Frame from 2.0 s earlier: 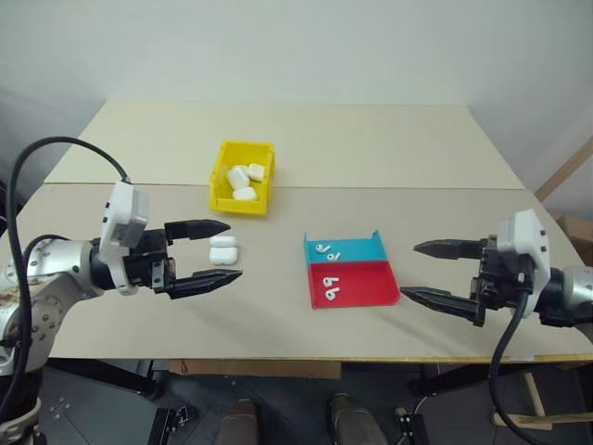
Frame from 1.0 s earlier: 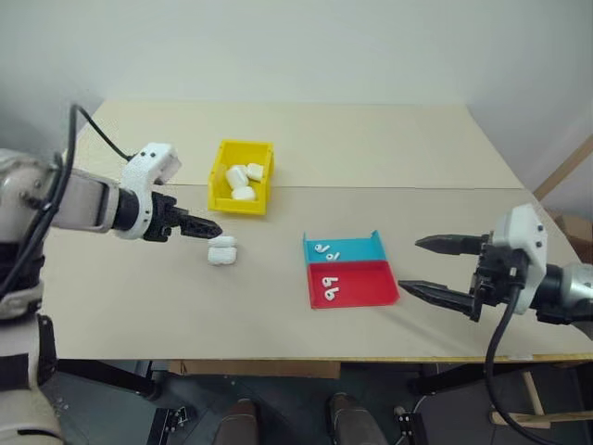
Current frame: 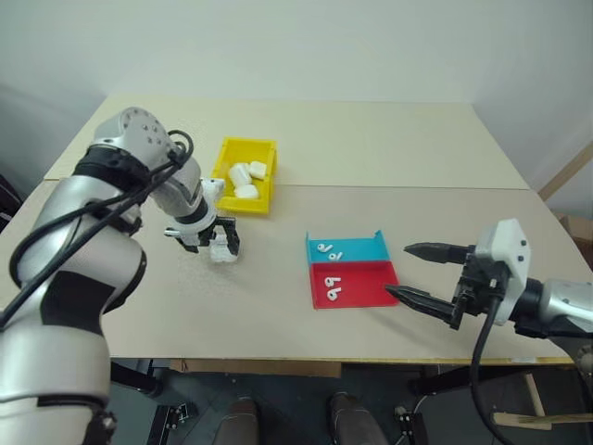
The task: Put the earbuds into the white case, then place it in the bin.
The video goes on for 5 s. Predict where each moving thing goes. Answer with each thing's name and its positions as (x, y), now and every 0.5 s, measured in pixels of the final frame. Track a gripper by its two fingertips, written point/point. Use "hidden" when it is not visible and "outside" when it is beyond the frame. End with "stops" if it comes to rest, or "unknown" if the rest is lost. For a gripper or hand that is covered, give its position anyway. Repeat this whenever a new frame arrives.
white earbud charging case: (223, 249) (223, 249) (223, 249) (224, 249) (226, 249) (208, 225) (236, 192) (246, 231) (245, 248) (242, 259) (250, 266)
left gripper: (203, 248)/(235, 255) (197, 252)/(237, 258) (202, 256)/(245, 258) (207, 256)/(246, 257) (211, 255)/(244, 256) (193, 230)/(221, 232) (237, 191)/(255, 208) (252, 220)/(260, 260) (251, 235)/(257, 279) (248, 244)/(253, 291) (259, 250)/(263, 299)
right gripper: (404, 248)/(385, 287) (406, 245)/(387, 284) (407, 244)/(389, 284) (410, 244)/(391, 284) (412, 244)/(393, 284) (414, 245)/(395, 285) (405, 235)/(389, 273) (372, 235)/(367, 280) (345, 257)/(347, 293) (326, 276)/(332, 299) (326, 284)/(332, 299)

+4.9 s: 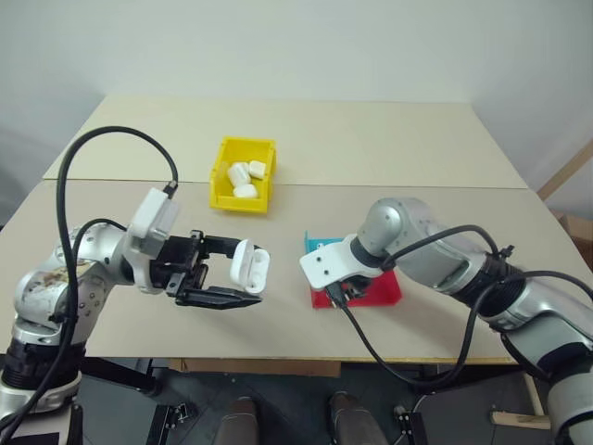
white earbud charging case: (250, 267) (251, 264) (249, 267) (250, 263) (251, 258) (264, 249) (271, 242) (278, 234) (280, 230) (275, 228) (262, 234)
white earbud: (332, 294) (332, 294) (332, 294) (331, 259) (330, 225) (331, 180) (313, 193) (294, 205) (286, 218) (284, 220) (270, 226)
left gripper: (258, 250)/(262, 299) (259, 248)/(264, 296) (258, 251)/(262, 299) (258, 248)/(263, 294) (258, 244)/(264, 289) (270, 236)/(276, 279) (277, 230)/(283, 272) (283, 224)/(290, 265) (285, 220)/(292, 260) (281, 217)/(287, 257) (268, 224)/(275, 263)
right gripper: (326, 284)/(332, 299) (327, 286)/(331, 299) (328, 290)/(331, 299) (327, 257)/(328, 265) (327, 223)/(324, 231) (327, 179)/(323, 186) (310, 189)/(305, 197) (292, 200)/(287, 209) (292, 201)/(279, 223) (325, 182)/(309, 220) (329, 192)/(332, 230)

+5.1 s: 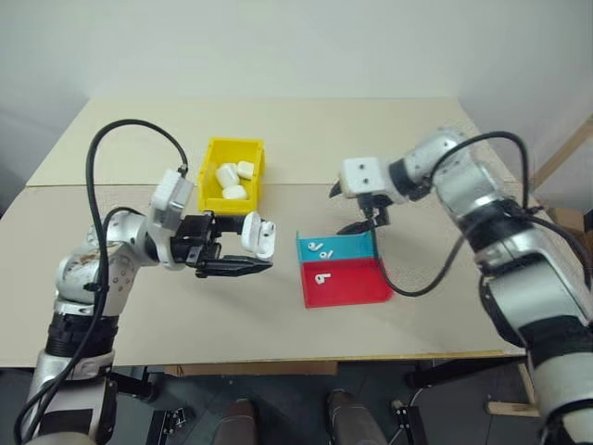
white earbud charging case: (258, 235) (253, 237) (251, 236) (246, 234) (243, 237) (241, 239) (242, 235) (245, 228) (272, 223) (280, 222) (288, 225)
white earbud: (267, 227) (262, 229) (260, 228) (254, 226) (252, 229) (251, 231) (252, 228) (255, 222) (282, 216) hidden (297, 218)
white earbud: (315, 247) (315, 247) (315, 247) (315, 247) (315, 247) (315, 247) (318, 230) (324, 203) (309, 183) (283, 216) (292, 228)
left gripper: (265, 225)/(272, 264) (260, 227)/(269, 266) (258, 226)/(267, 264) (253, 223)/(261, 262) (251, 227)/(260, 265) (250, 228)/(258, 268) (251, 225)/(259, 264) (253, 220)/(262, 258) (278, 214)/(287, 252) (286, 213)/(294, 250) (294, 217)/(303, 255)
right gripper: (329, 196)/(336, 234) (311, 216)/(323, 244) (308, 231)/(314, 249) (309, 239)/(314, 251) (309, 241)/(313, 251) (310, 242)/(313, 250) (315, 226)/(316, 235) (322, 200)/(320, 208) (307, 179)/(303, 190) (282, 210)/(277, 224) (291, 220)/(285, 236)

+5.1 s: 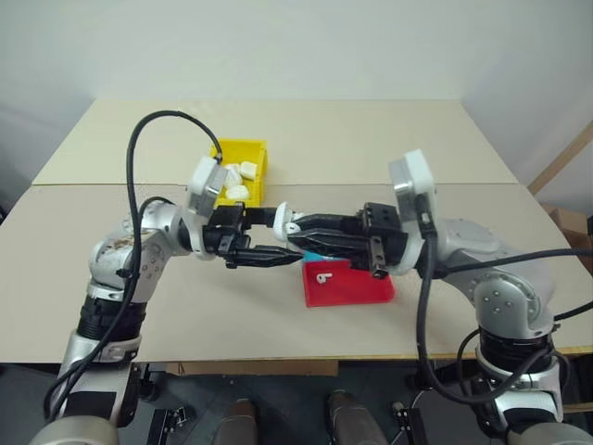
white earbud: (293, 229) (301, 233) (304, 234) (298, 232) (295, 232) (294, 231) (294, 231) (299, 233) (299, 235) hidden hidden
right gripper: (292, 222)/(286, 237) (301, 225)/(295, 242) (303, 225)/(298, 242) (297, 222)/(292, 245) (294, 222)/(292, 258) (313, 221)/(312, 252) (332, 205)/(331, 216) (276, 191)/(277, 195) (263, 200)/(264, 204) (287, 194)/(288, 199) (324, 189)/(325, 194)

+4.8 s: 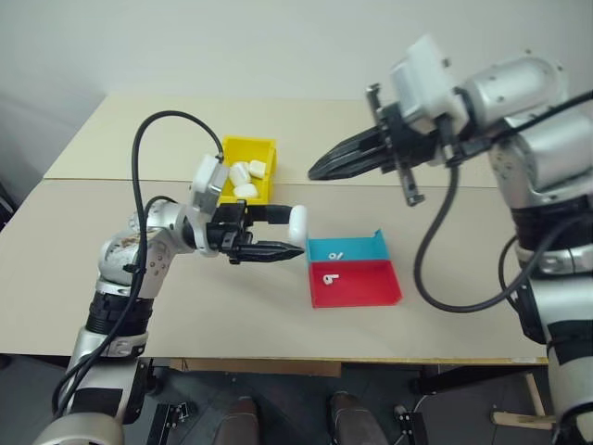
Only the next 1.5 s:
white earbud charging case: (297, 227) (285, 217) (279, 179) (258, 153)
left gripper: (298, 215)/(305, 250) (286, 206)/(294, 240) (273, 174)/(294, 193) (248, 159)/(271, 167)
right gripper: (308, 172)/(309, 178) (358, 221)/(358, 225) (367, 230)/(367, 233) (365, 210)/(365, 213)

